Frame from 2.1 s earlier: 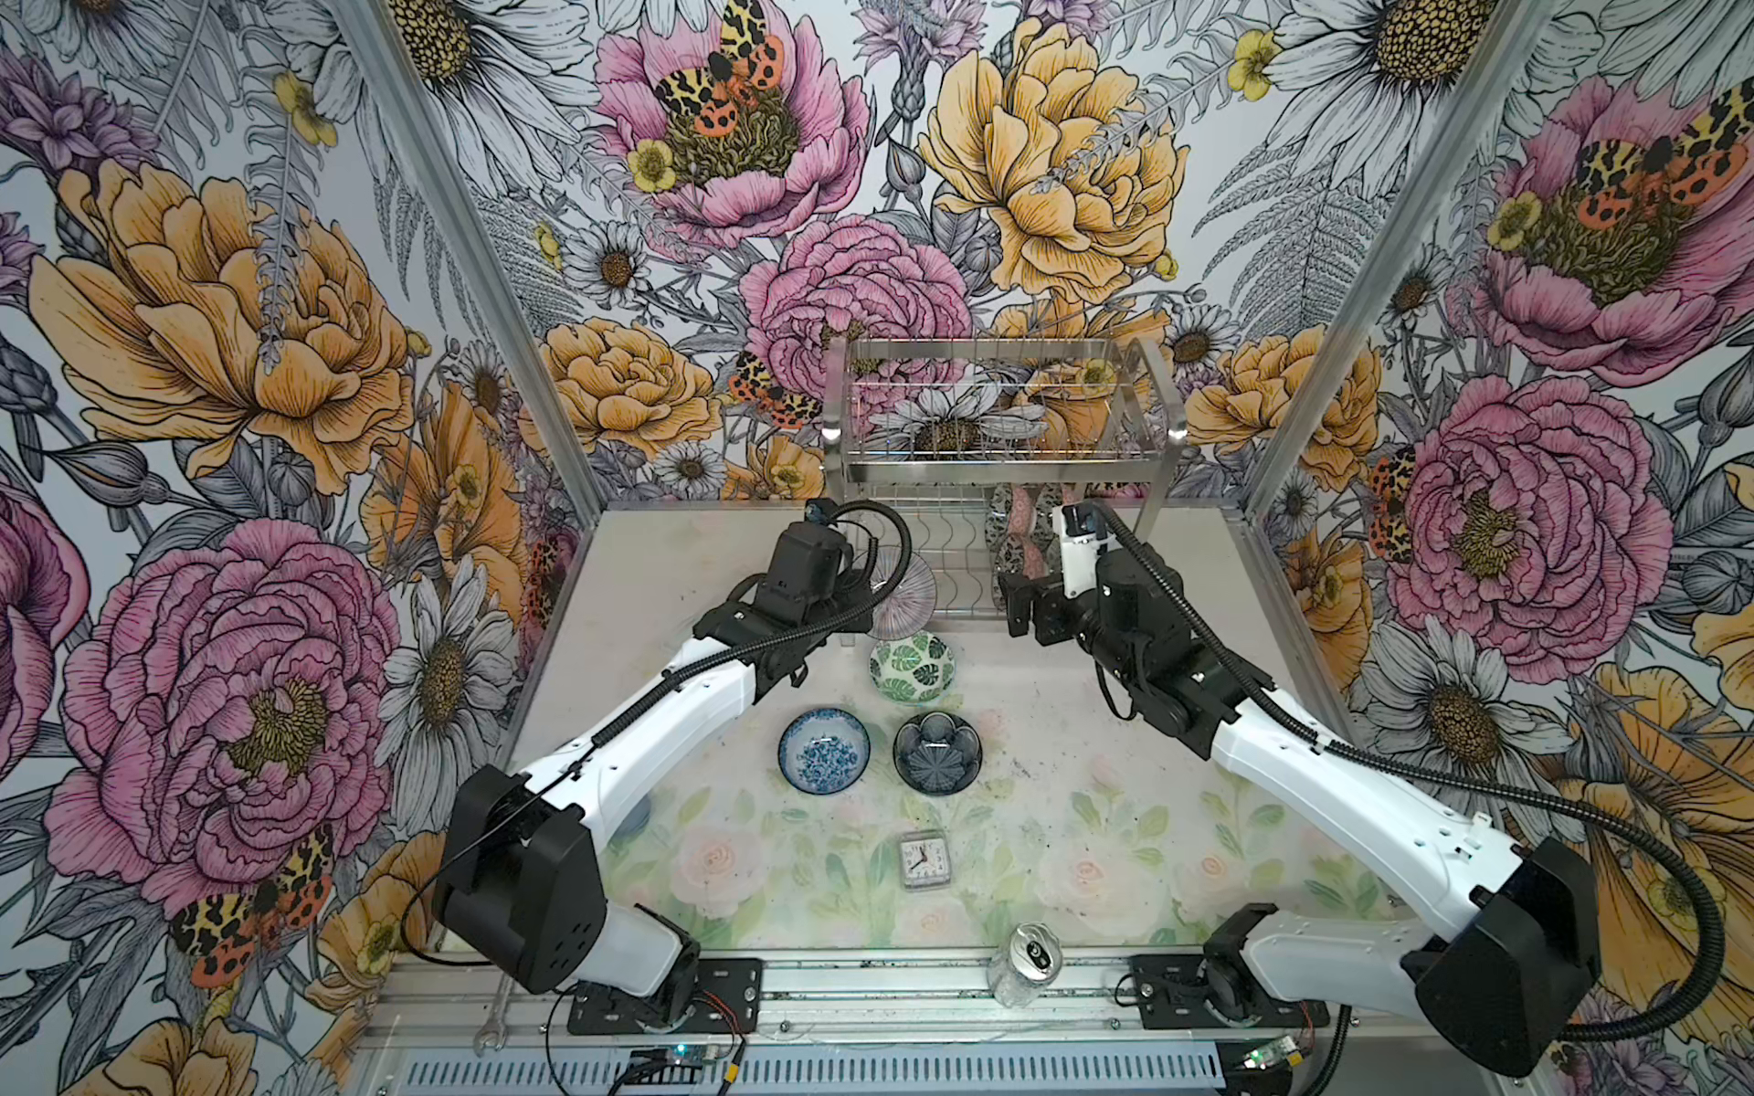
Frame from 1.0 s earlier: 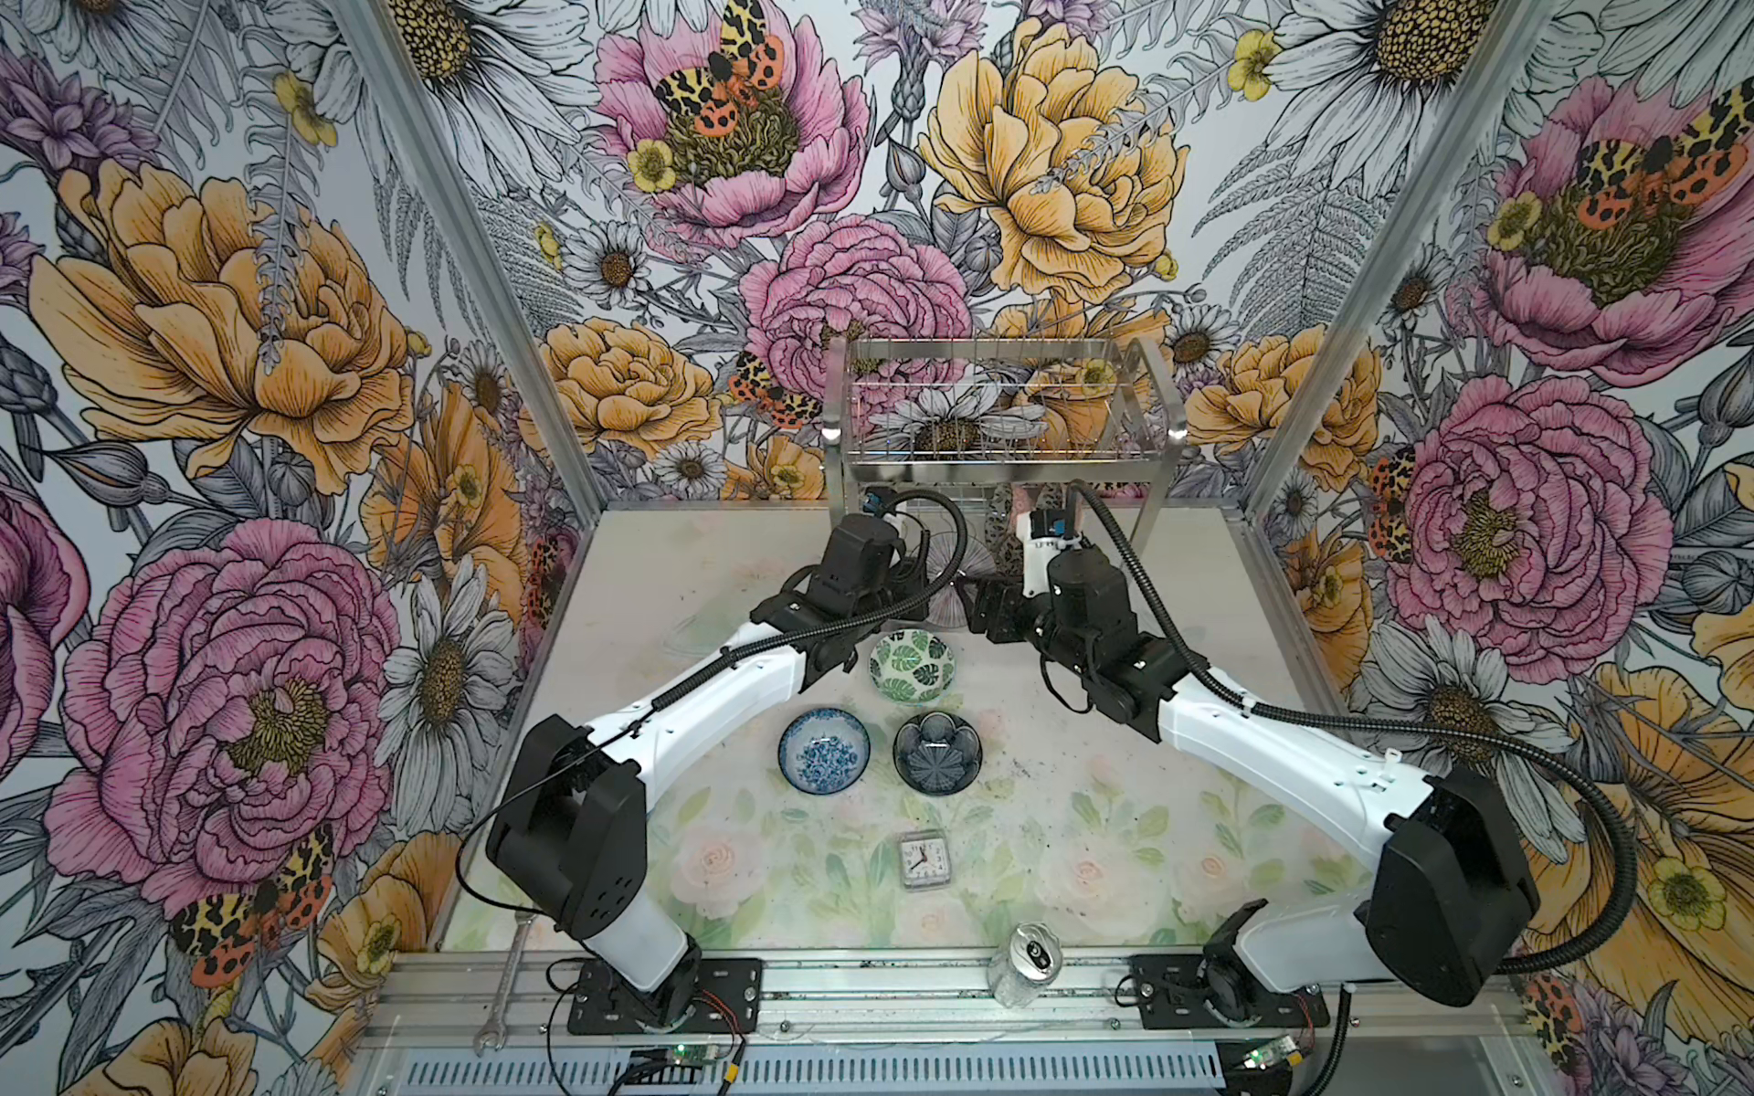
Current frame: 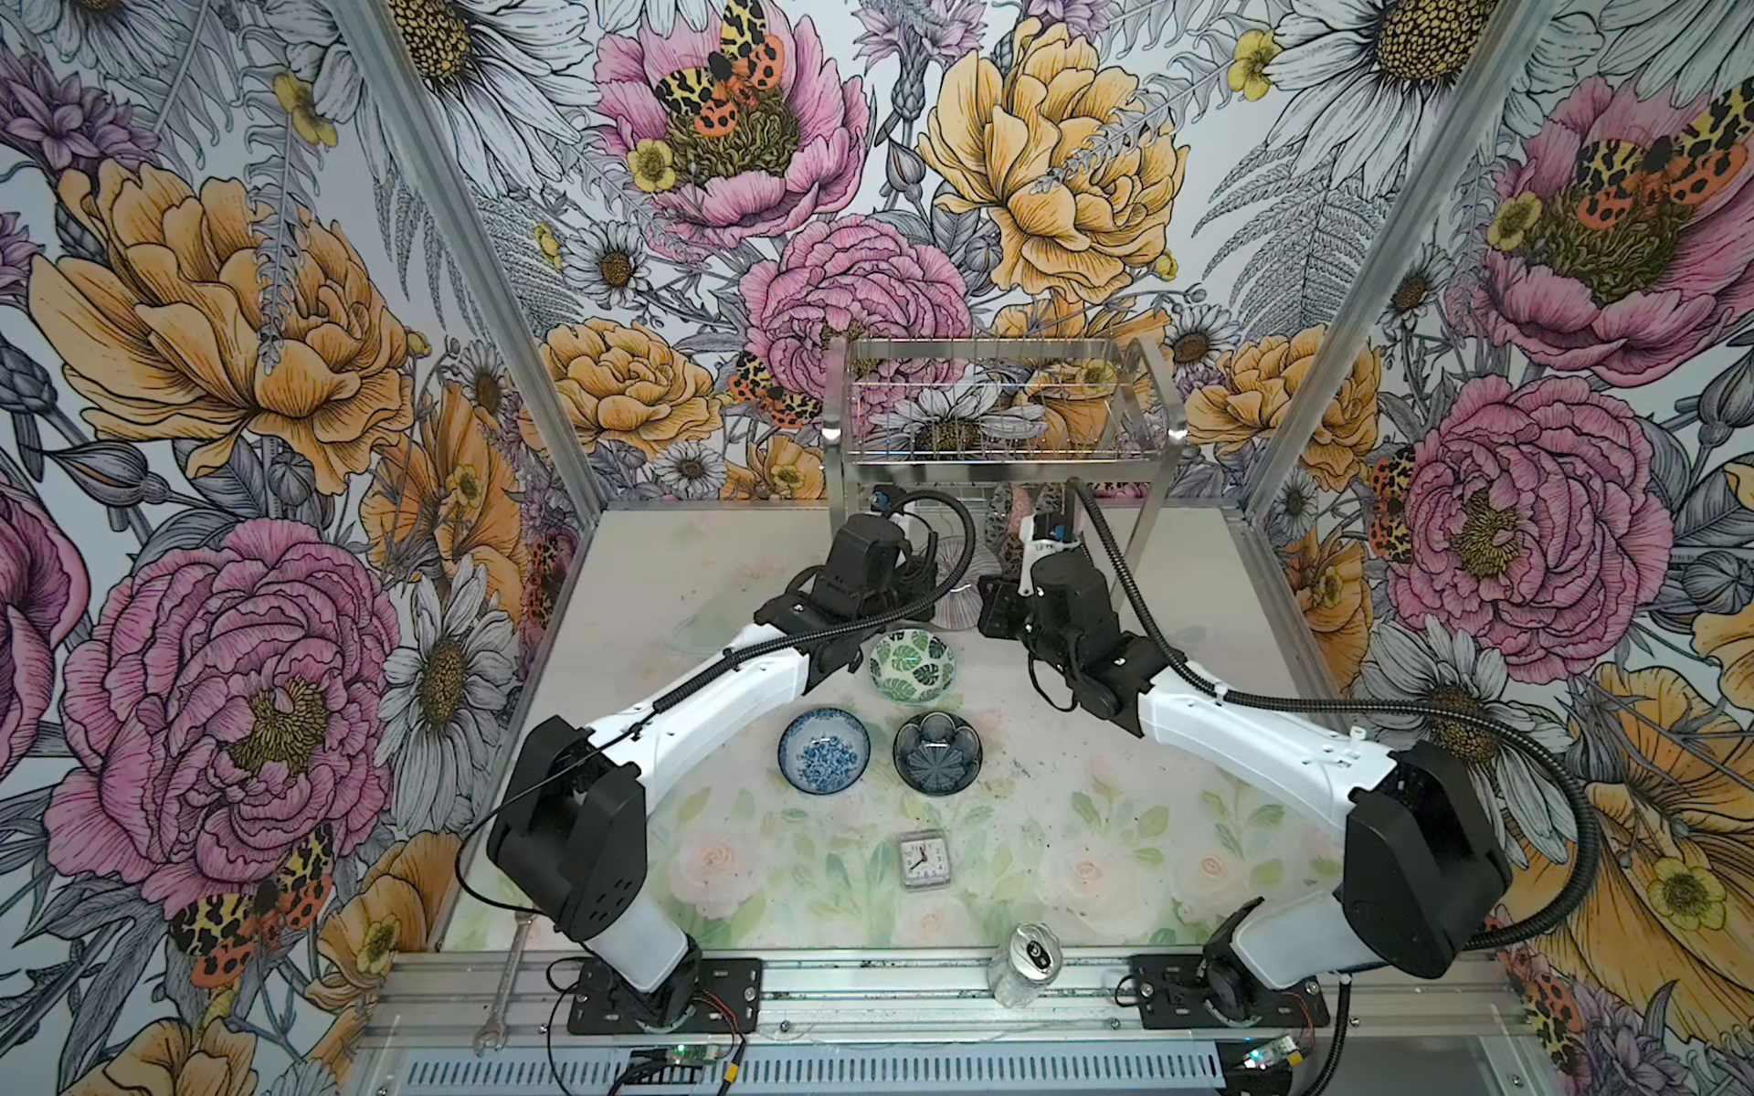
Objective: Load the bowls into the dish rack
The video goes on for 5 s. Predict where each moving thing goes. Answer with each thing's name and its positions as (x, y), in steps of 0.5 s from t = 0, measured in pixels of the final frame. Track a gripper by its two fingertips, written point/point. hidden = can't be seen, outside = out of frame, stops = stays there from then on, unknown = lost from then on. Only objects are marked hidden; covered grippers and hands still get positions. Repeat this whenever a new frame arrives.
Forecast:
robot's left gripper: (916, 566)/(936, 568) (822, 557)/(896, 568) (727, 565)/(805, 575) (718, 579)/(795, 588) stops
robot's right gripper: (979, 582)/(985, 583) (984, 596)/(990, 596) (1005, 560)/(1012, 559) (985, 541)/(990, 539) (969, 514)/(973, 512) (975, 490)/(978, 488) (978, 489)/(981, 487) (981, 487)/(985, 485) (981, 490)/(984, 488) (965, 495)/(972, 490) (955, 501)/(966, 492)

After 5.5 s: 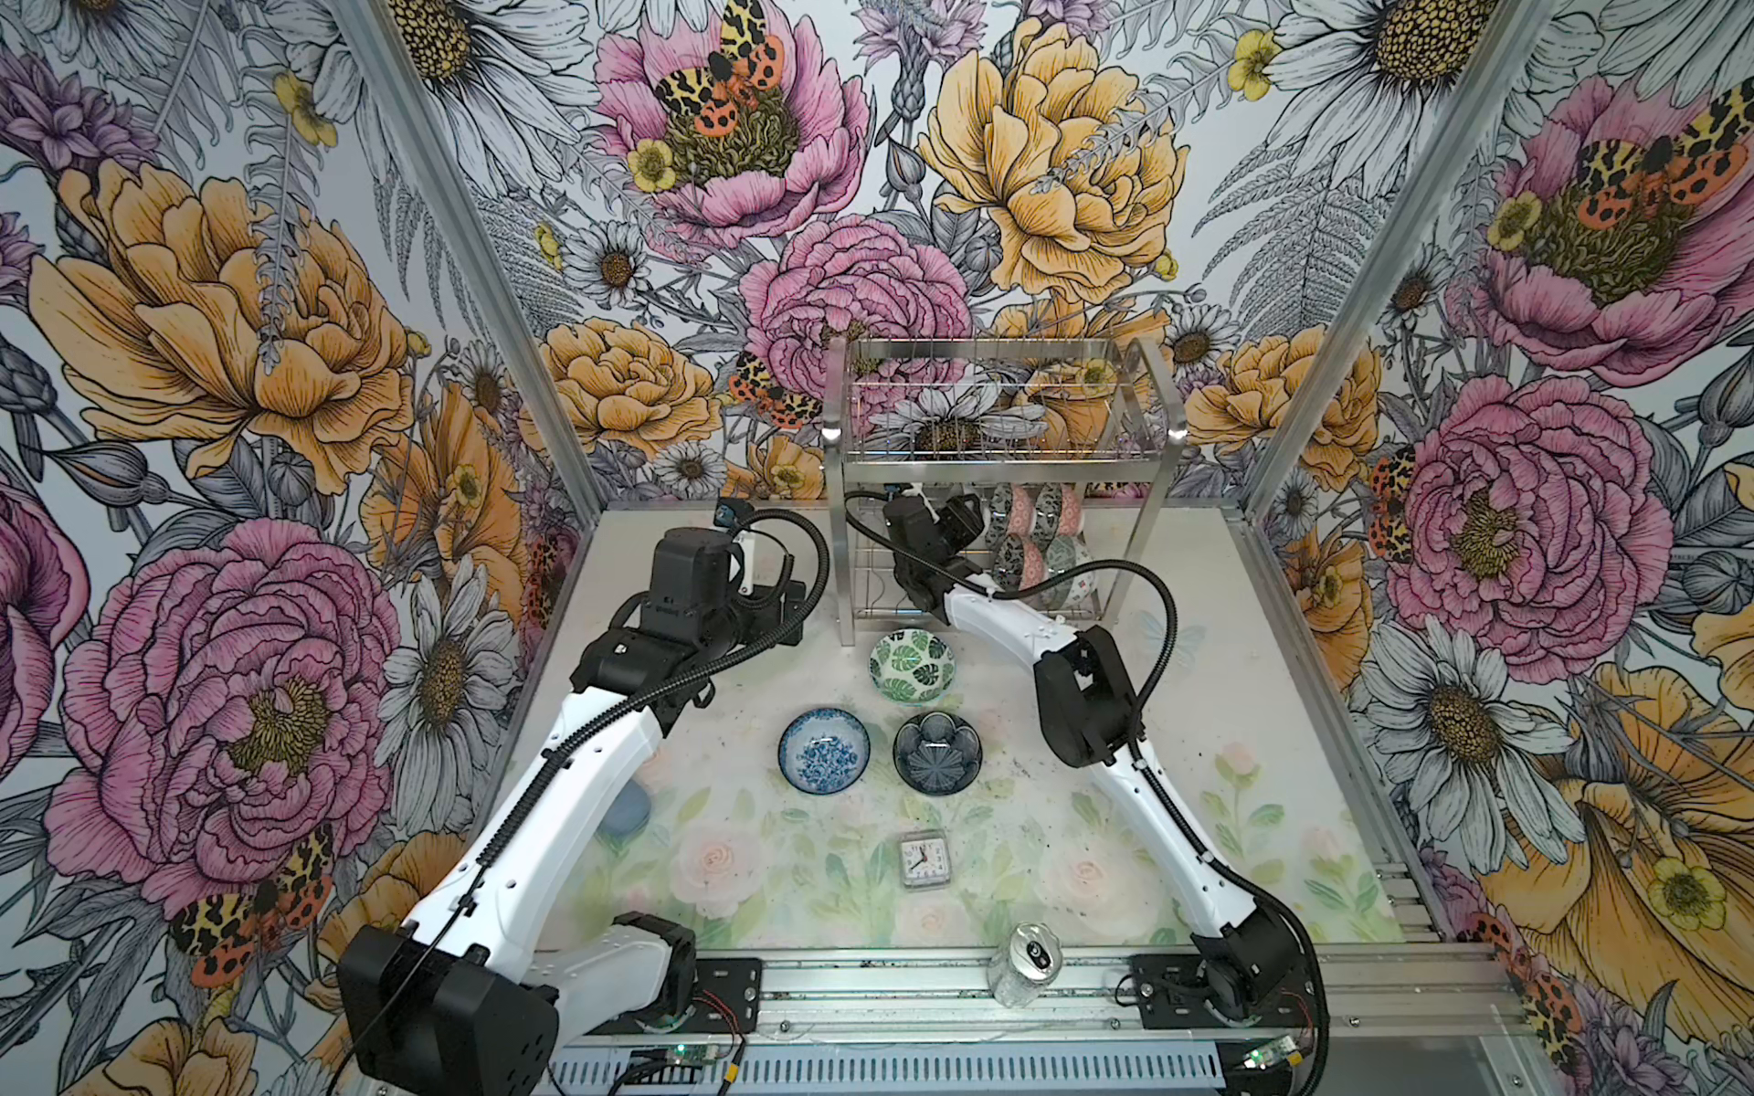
robot's left gripper: (726, 581)/(802, 592) (727, 582)/(802, 592) (727, 582)/(802, 592) (749, 590)/(823, 601) (787, 640)/(857, 646) (821, 658)/(885, 658) (845, 671)/(895, 669) (871, 680)/(893, 680) (894, 669)/(897, 669) (892, 670)/(895, 670) (884, 652)/(887, 652)
robot's right gripper: (952, 515)/(975, 496) (949, 507)/(995, 476) (956, 541)/(1007, 507) (952, 564)/(1017, 530) (998, 581)/(1068, 559) (1015, 572)/(1088, 553) stops

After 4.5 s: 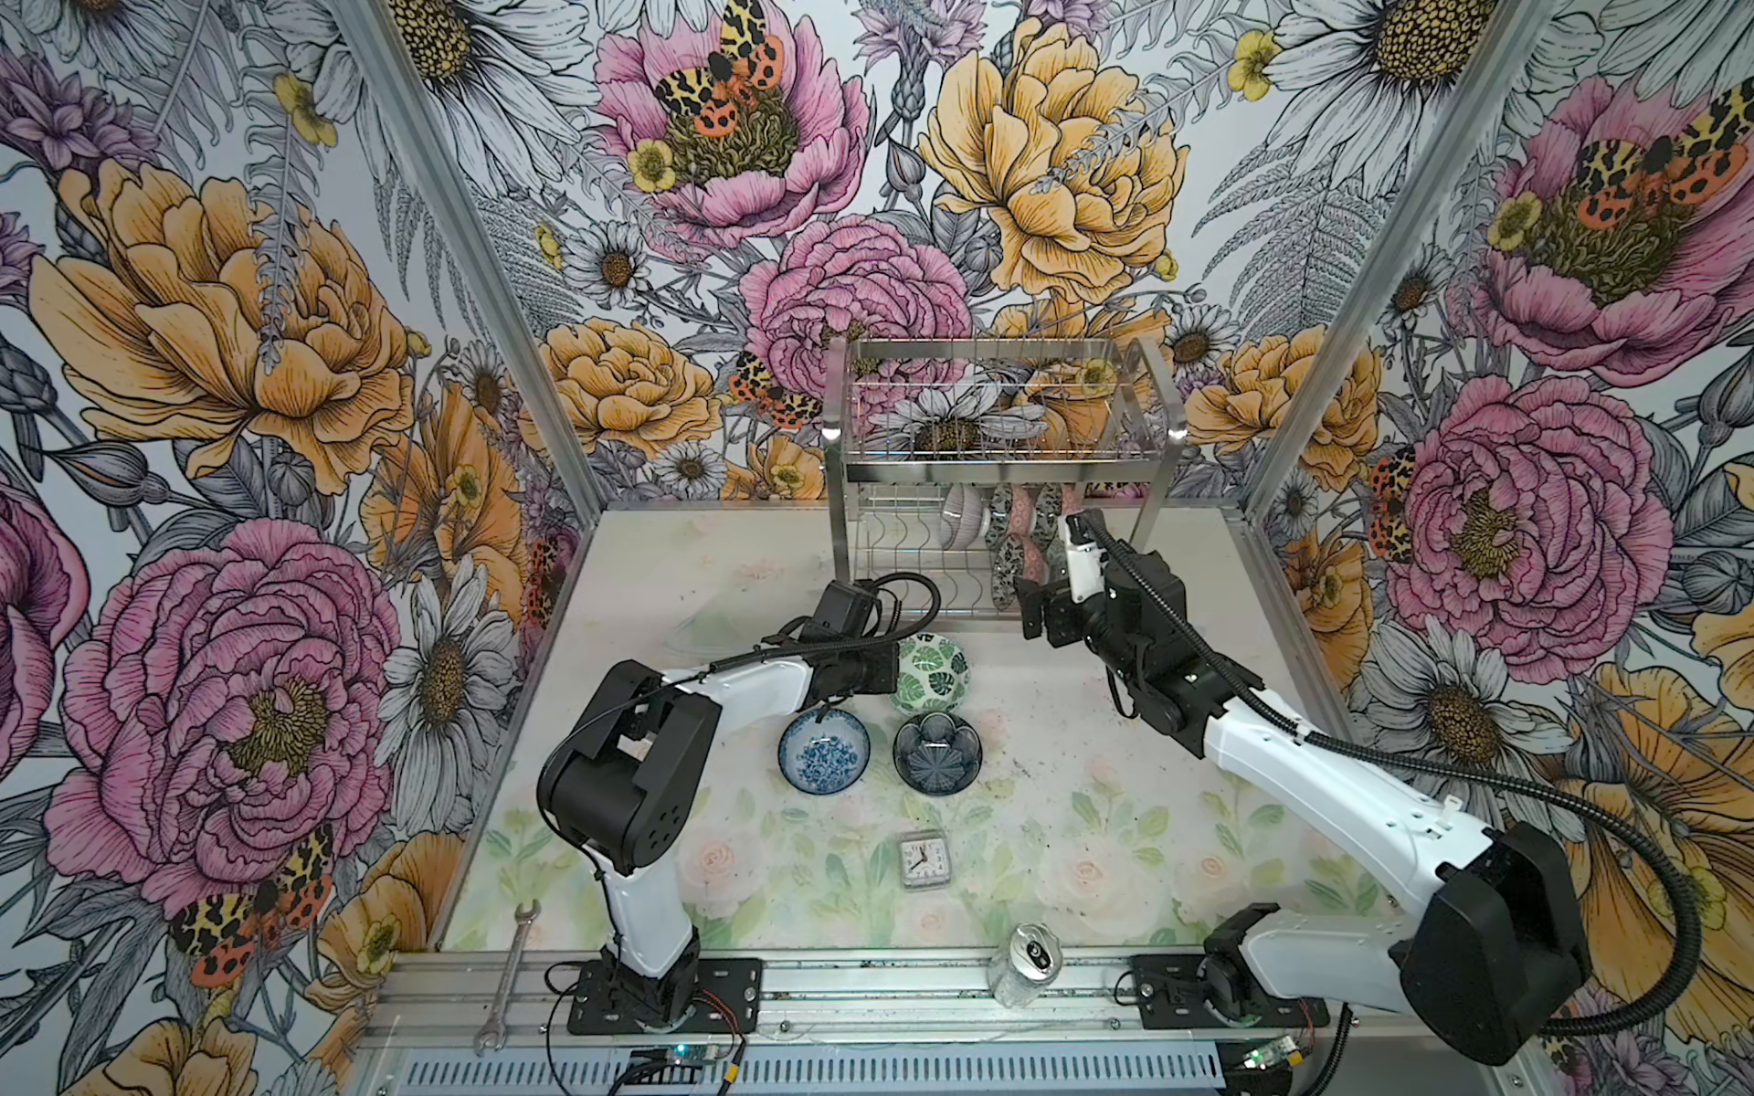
green leaf-pattern bowl: (929, 671) (924, 660) (931, 641) (938, 628) (944, 619) (948, 613) (953, 608) (956, 608) (958, 609) (965, 607) (976, 592)
robot's left gripper: (892, 670)/(895, 670) (884, 652)/(887, 652) (882, 636)/(886, 636) (905, 608)/(908, 608) (910, 605)/(913, 605) (911, 604)/(914, 604) (914, 597)/(917, 597) (917, 597)/(920, 597) (900, 585)/(931, 587) (878, 576)/(942, 582) (804, 575)/(874, 583)
robot's right gripper: (1017, 579)/(1088, 559) (1015, 581)/(1085, 561) (1005, 586)/(1074, 565) (978, 598)/(1043, 577) (969, 594)/(1018, 583) (968, 596)/(998, 591) (977, 593)/(984, 592) (985, 595)/(988, 594) (984, 598)/(988, 598) (995, 595)/(999, 594) (1006, 570)/(1010, 570)

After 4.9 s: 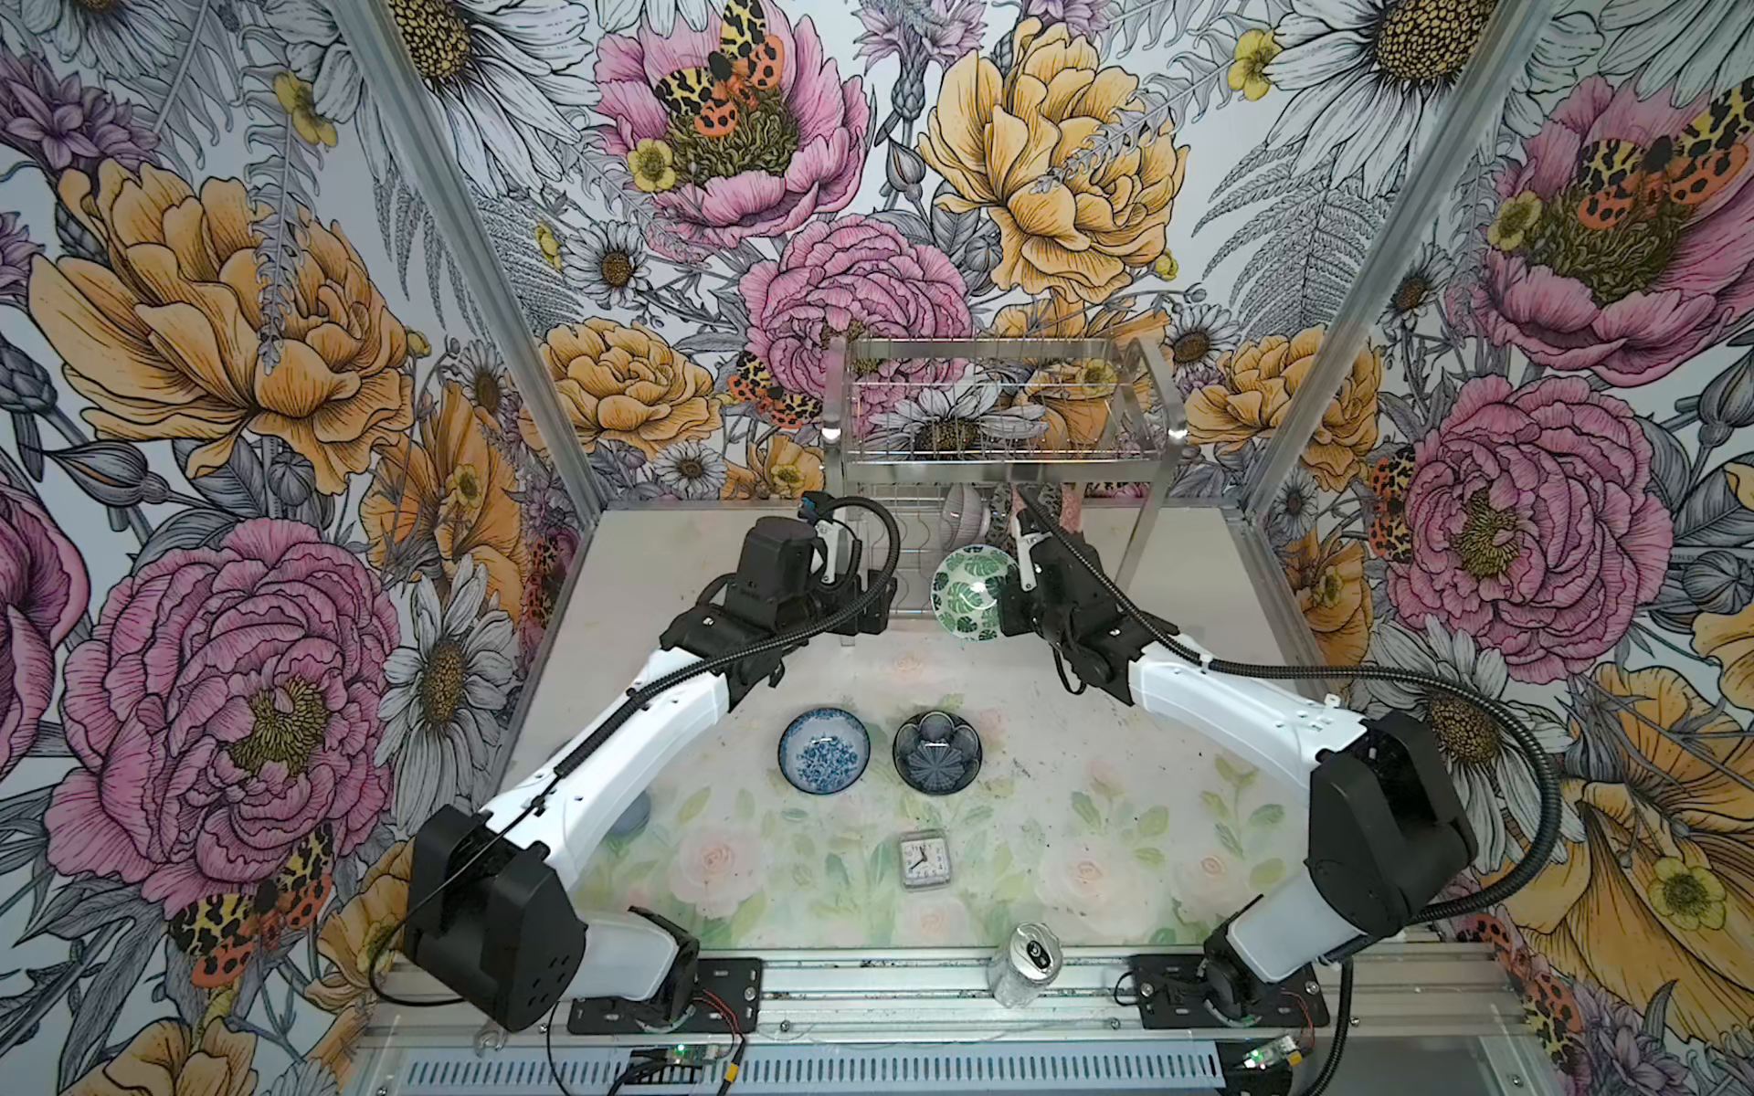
robot's left gripper: (826, 577)/(894, 585) (751, 584)/(824, 592) (737, 592)/(810, 600) (737, 591)/(810, 599) (738, 591)/(811, 599) (738, 591)/(811, 599) (738, 591)/(811, 599) (738, 591)/(811, 599) (751, 621)/(823, 625) (735, 713)/(806, 700) (749, 739)/(817, 723)
robot's right gripper: (1008, 579)/(1012, 579) (1002, 553)/(1006, 552) (1004, 545)/(1007, 543) (995, 535)/(997, 533) (988, 535)/(990, 533) (977, 541)/(986, 533) (964, 546)/(990, 527) (963, 558)/(1015, 526) (982, 584)/(1049, 554) (1012, 578)/(1084, 559) (1007, 580)/(1079, 561)

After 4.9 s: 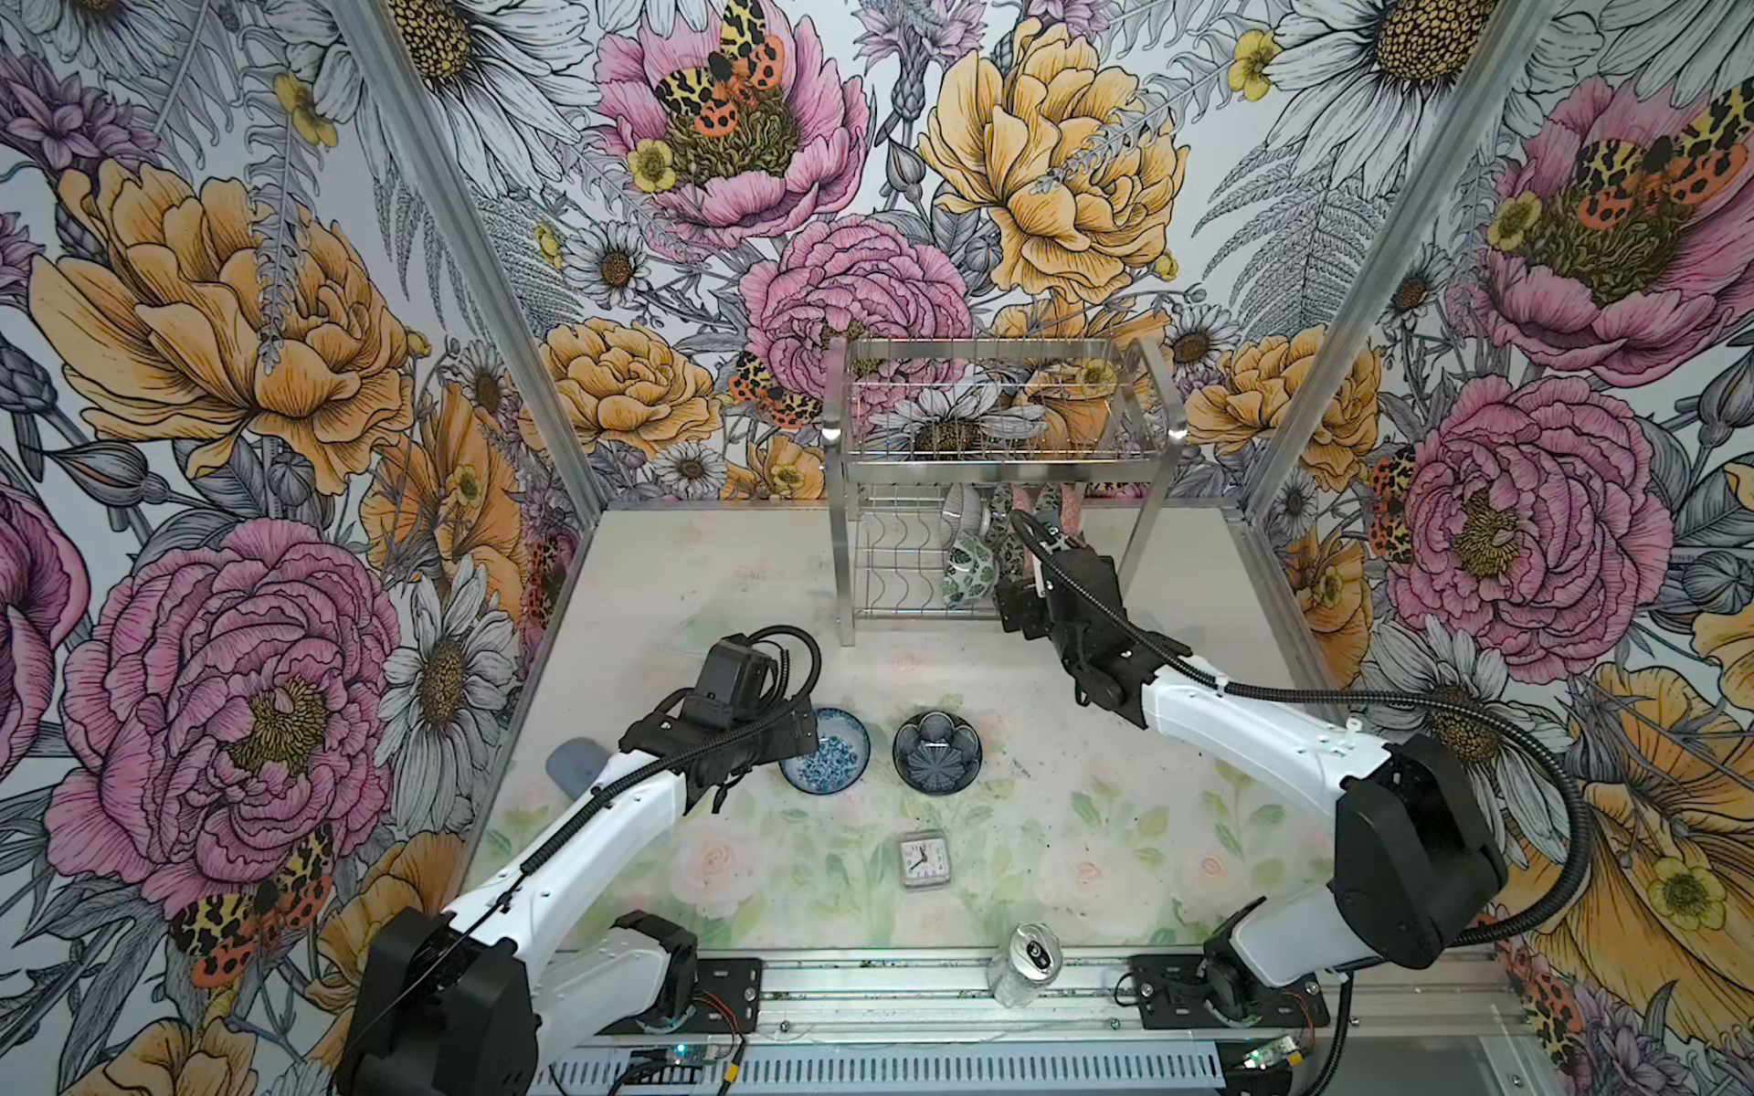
blue floral bowl: (822, 748) (822, 748) (822, 748) (827, 746) (834, 739) (859, 692) (894, 637) (928, 592) (940, 575) (945, 578) (931, 573)
robot's left gripper: (746, 738)/(814, 722) (759, 746)/(819, 730) (769, 756)/(811, 745) (789, 754)/(794, 752) (788, 748)/(791, 747) (806, 693)/(809, 693) (861, 615)/(865, 616) (893, 582)/(897, 583) (900, 569)/(903, 569) (901, 572)/(905, 572) (787, 544)/(862, 551)
robot's right gripper: (1008, 580)/(1079, 561) (1007, 580)/(1079, 562) (1008, 580)/(1079, 562) (1010, 580)/(1081, 562) (1010, 586)/(1081, 568) (1014, 591)/(1088, 573) (982, 613)/(1055, 589) (936, 588)/(1001, 570) (952, 574)/(984, 572) (969, 569)/(975, 569) (981, 558)/(987, 557)

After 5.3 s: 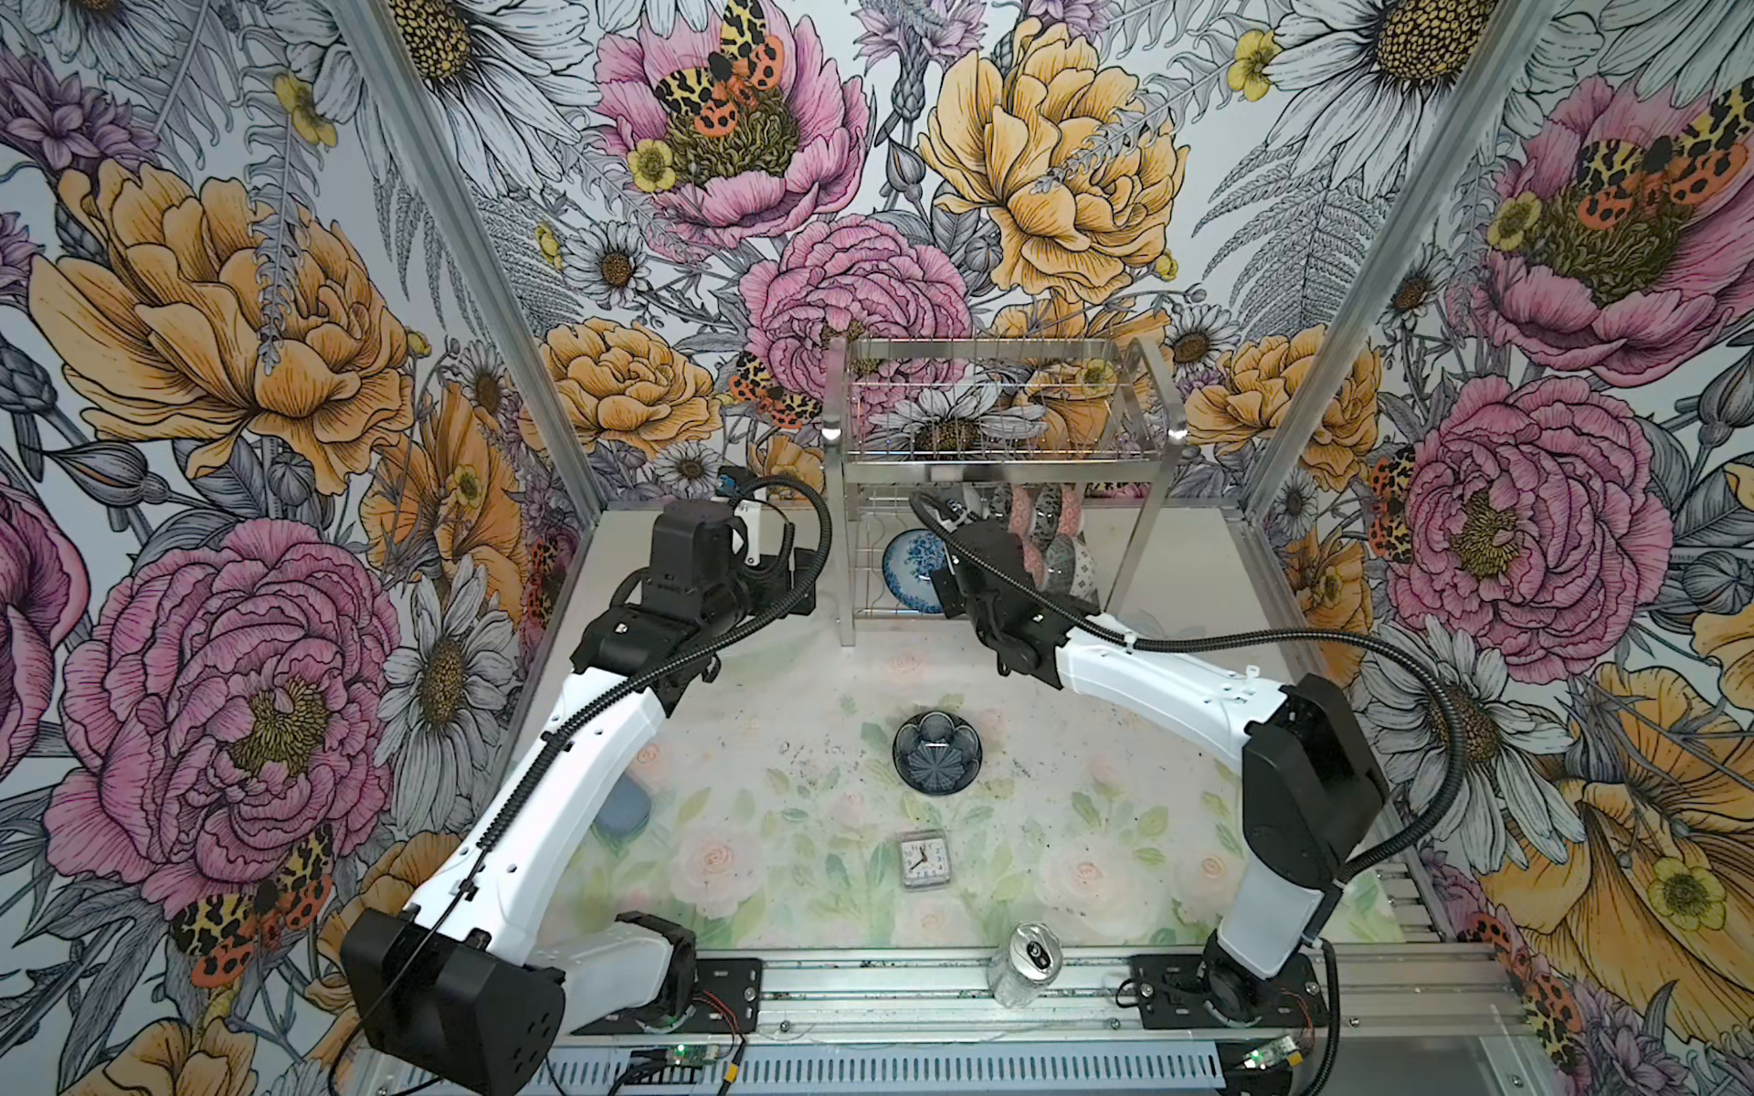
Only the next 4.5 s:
robot's right gripper: (957, 549)/(963, 547) (937, 540)/(942, 538) (935, 507)/(940, 505) (932, 490)/(937, 488) (932, 487)/(936, 486) (942, 484)/(946, 483) (940, 488)/(947, 485) (930, 499)/(943, 492) (920, 510)/(935, 501) (915, 504)/(942, 489)

